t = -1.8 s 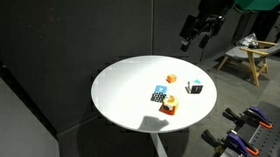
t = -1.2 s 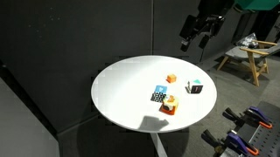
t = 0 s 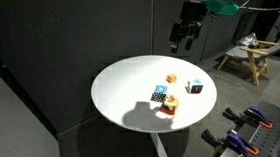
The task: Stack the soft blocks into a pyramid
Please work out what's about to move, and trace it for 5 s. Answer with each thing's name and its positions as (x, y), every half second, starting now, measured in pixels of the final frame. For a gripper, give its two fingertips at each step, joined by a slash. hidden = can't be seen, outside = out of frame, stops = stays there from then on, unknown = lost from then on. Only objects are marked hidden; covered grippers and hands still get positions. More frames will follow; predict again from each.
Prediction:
gripper: (188, 51)/(175, 54) (179, 54)/(168, 58) (174, 59)/(164, 63) (170, 65)/(161, 70) (169, 68)/(160, 73) (170, 70)/(161, 76) (170, 77)/(163, 83) (168, 79)/(162, 86) (165, 82)/(160, 89) (164, 85)/(159, 92) (164, 88)/(159, 93)

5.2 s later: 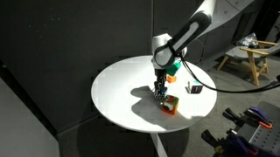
blue soft block with black-and-white patterned sides: (160, 93) (163, 90) (167, 86) (171, 86) (174, 87) (175, 88) (175, 90) (176, 92) (178, 94) (179, 95) (179, 96)
gripper: (163, 88)/(160, 92) (166, 85)/(163, 88) (169, 82)/(166, 84) (173, 81)/(171, 83) (177, 82)/(176, 84) (177, 84)/(176, 85) (177, 85)/(176, 87) (178, 87)/(177, 89) (179, 86)/(176, 91) (180, 84)/(176, 91) (181, 83)/(175, 90)

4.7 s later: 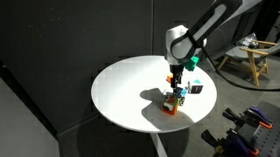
gripper: (180, 84)/(176, 91) (182, 81)/(175, 88) (186, 76)/(176, 79) (192, 70)/(180, 71) (195, 73)/(183, 74) (195, 74)/(183, 74) (199, 76)/(187, 77) (203, 78)/(191, 78) (203, 80)/(191, 80) (204, 82)/(191, 83) (204, 83)/(191, 84)

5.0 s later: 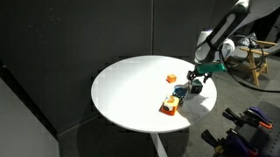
white and black soft block with teal triangle: (195, 86) (196, 86) (196, 86) (197, 86) (199, 85) (199, 82) (199, 82) (199, 83) (196, 84) (190, 85) (184, 87)
gripper: (204, 83)/(191, 84) (202, 82)/(190, 84) (202, 83)/(191, 85) (200, 84)/(193, 85) (200, 82)/(196, 84) (200, 79)/(197, 81) (201, 79)/(199, 81) (201, 80)/(199, 81) (197, 81)/(196, 83) (192, 82)/(190, 84) (185, 83)/(184, 85)

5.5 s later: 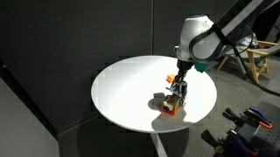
gripper: (180, 84)/(179, 86) (180, 85)/(177, 89) (185, 82)/(177, 89) (189, 81)/(181, 88) (189, 79)/(180, 86) (189, 78)/(180, 84) (190, 78)/(180, 84) (190, 74)/(180, 80) (200, 70)/(190, 76) (215, 67)/(206, 74) (225, 58)/(215, 65)

